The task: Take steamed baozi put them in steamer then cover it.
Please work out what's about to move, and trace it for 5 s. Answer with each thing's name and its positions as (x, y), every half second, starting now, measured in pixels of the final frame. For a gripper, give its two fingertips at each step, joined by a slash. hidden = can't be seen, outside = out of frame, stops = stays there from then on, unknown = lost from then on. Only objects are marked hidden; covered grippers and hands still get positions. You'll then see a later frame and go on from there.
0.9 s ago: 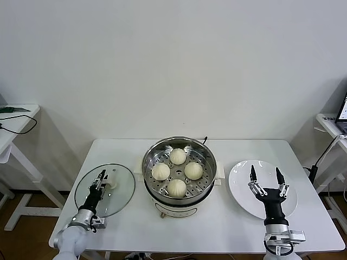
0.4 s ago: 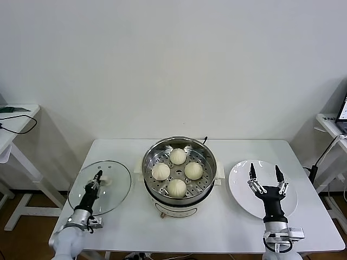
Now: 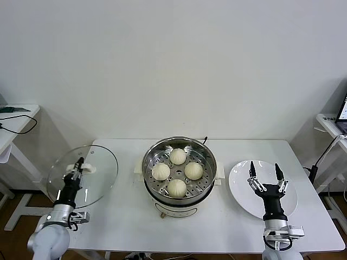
glass lid with white handle: (82, 176) (101, 161) (140, 160) (156, 162) (171, 164) (176, 165) (177, 164) stops
robot's left gripper: (83, 158)/(84, 160) (95, 140)/(97, 142) (134, 137)/(136, 139) (161, 139)/(162, 141) (174, 143)/(174, 145) (178, 142)/(178, 145) (179, 142)/(179, 144) (179, 139)/(179, 141) (179, 142)/(179, 144) (181, 143)/(181, 145) (182, 143)/(182, 145)
robot's right gripper: (279, 166)/(255, 163) (281, 167)/(257, 164) (284, 169)/(260, 165) (285, 170)/(261, 166) (281, 170)/(257, 167) (280, 171)/(257, 168) (278, 171)/(255, 168) (277, 171)/(254, 168) (275, 171)/(252, 169) stops

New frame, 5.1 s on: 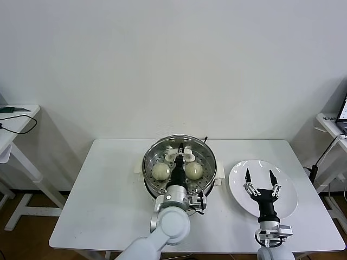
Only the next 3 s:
robot's left gripper: (182, 144)/(182, 146) (181, 145)/(181, 147) (180, 145)/(180, 150) (175, 145)/(176, 159) (139, 144)/(149, 160) (87, 157)/(111, 167) (73, 164)/(102, 169)
robot's right gripper: (273, 172)/(250, 170) (272, 172)/(250, 170) (272, 172)/(249, 170) (269, 172)/(247, 171) (267, 171)/(244, 170) (264, 168)/(241, 167) (264, 163)/(241, 163)

